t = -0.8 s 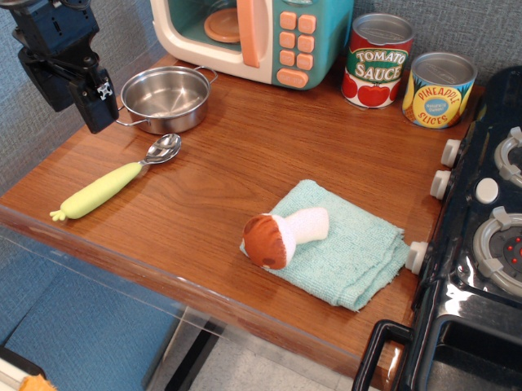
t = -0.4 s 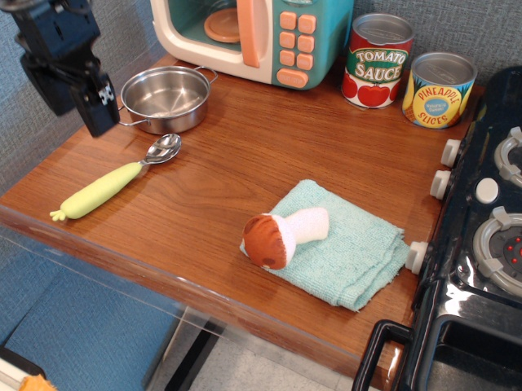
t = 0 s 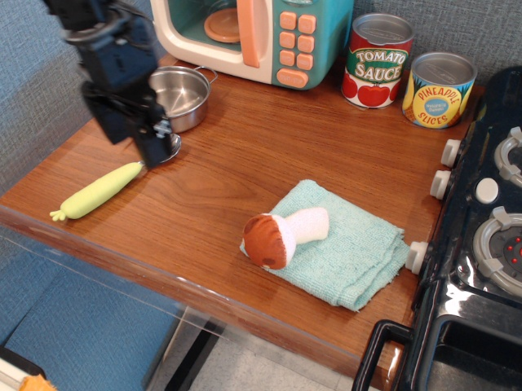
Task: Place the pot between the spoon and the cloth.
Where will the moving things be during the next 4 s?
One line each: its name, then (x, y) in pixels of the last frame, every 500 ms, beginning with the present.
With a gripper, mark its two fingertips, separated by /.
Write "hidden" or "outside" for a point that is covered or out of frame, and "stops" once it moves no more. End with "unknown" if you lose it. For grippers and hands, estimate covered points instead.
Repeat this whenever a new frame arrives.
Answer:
small steel pot: (166, 99) (165, 102) (164, 104) (165, 104) (171, 113) (173, 138) (159, 182) (156, 199) (156, 200)
black robot gripper: (158, 162)/(119, 140) (177, 154)/(144, 131) (196, 146)/(169, 121) (199, 133)/(183, 116) (203, 142)/(189, 127) (200, 170)/(187, 154) (182, 218)/(170, 199) (182, 228)/(163, 209) (191, 203)/(157, 173)

